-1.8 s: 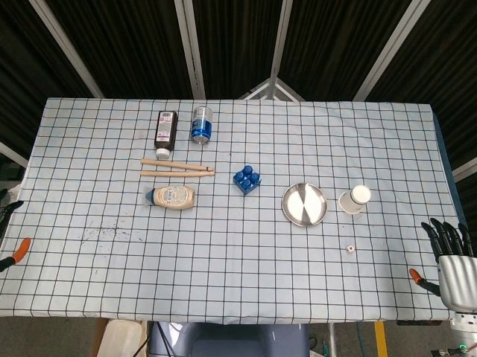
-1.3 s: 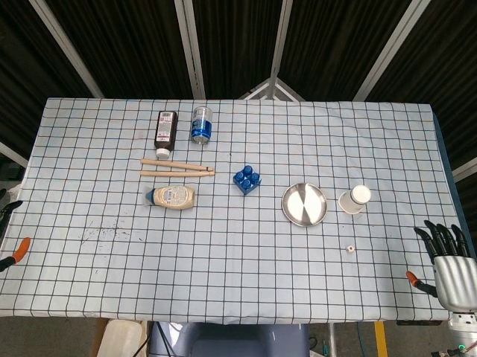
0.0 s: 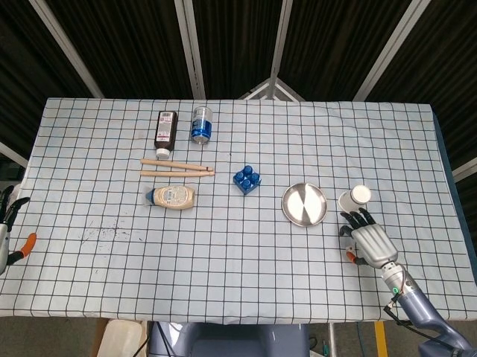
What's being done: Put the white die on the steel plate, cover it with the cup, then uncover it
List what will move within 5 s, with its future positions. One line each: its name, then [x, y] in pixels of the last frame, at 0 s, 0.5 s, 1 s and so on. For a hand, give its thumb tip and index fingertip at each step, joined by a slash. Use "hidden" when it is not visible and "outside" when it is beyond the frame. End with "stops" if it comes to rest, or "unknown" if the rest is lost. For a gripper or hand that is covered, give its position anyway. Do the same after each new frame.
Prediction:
small white die: [350, 249] [350, 249] [350, 249] [350, 249] [349, 249] [350, 249] [347, 244] [328, 230] [299, 214] [290, 201] [297, 201]
left robot hand: [34, 234]/[29, 199] [37, 235]/[32, 199] [39, 236]/[36, 200] [41, 236]/[38, 201] [41, 237]/[39, 202] [41, 236]/[38, 202] [42, 236]/[40, 202] [45, 236]/[43, 202] stops
right robot hand: [347, 253]/[341, 234] [350, 253]/[346, 239] [351, 253]/[348, 242] [351, 253]/[350, 244] [351, 253]/[350, 245] [351, 253]/[350, 245] [349, 248]/[348, 240] [330, 235]/[328, 226] [301, 218]/[300, 210] [292, 205]/[291, 197] [299, 205]/[297, 197]

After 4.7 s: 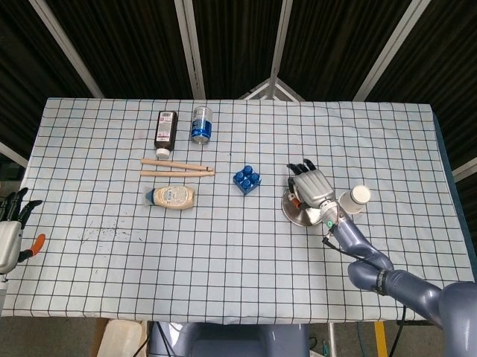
small white die: [291, 196] [300, 204] [300, 202] [300, 202] [300, 202] [300, 202] [300, 202] [300, 202] [300, 202] hidden hidden
white paper cup: [355, 199] [355, 199] [355, 199] [355, 199] [355, 199] [355, 199] [355, 201] [354, 201] [343, 196] [311, 200] [302, 199]
right robot hand: [294, 200]/[291, 193] [303, 208]/[301, 200] [309, 203]/[299, 176] [319, 205]/[307, 166] [354, 207]/[347, 167] [362, 210]/[356, 176] [362, 208]/[359, 184] [361, 208]/[358, 186] [353, 203]/[347, 180] [319, 206]/[312, 184] [309, 204]/[302, 183]

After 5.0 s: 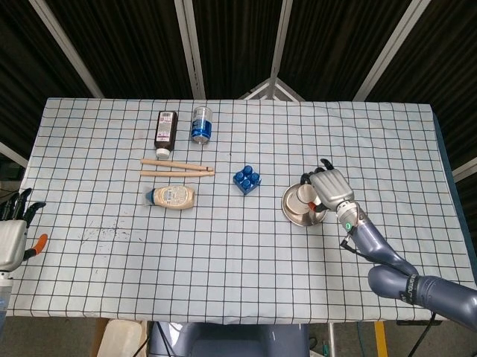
white paper cup: [302, 199] [311, 202] [309, 210] [305, 201] [306, 206] [305, 214] [303, 204] [314, 213] [297, 213] [309, 202] [299, 217]
round steel plate: [304, 205] [306, 205] [308, 205] [306, 207] [305, 208] [305, 211] [304, 212] [311, 215] [302, 218] [297, 212] [297, 217]
right robot hand: [309, 204]/[302, 183] [317, 207]/[311, 187] [318, 216]/[310, 194] [312, 207]/[305, 186] [314, 211]/[307, 190] [312, 220]/[304, 200] [311, 209]/[304, 189] [321, 219]/[315, 199] [305, 219]/[296, 199] [320, 208]/[314, 187] [313, 223]/[304, 202]

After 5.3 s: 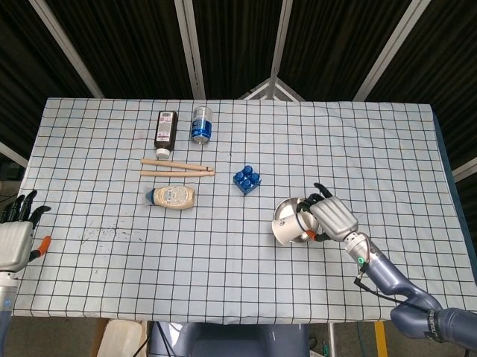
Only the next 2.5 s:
white paper cup: [293, 227] [326, 187] [367, 187] stops
right robot hand: [308, 232]/[298, 210] [342, 194]/[335, 172] [380, 193]/[373, 170] [374, 195]/[368, 172] [374, 195]/[365, 167] [372, 198]/[359, 164]

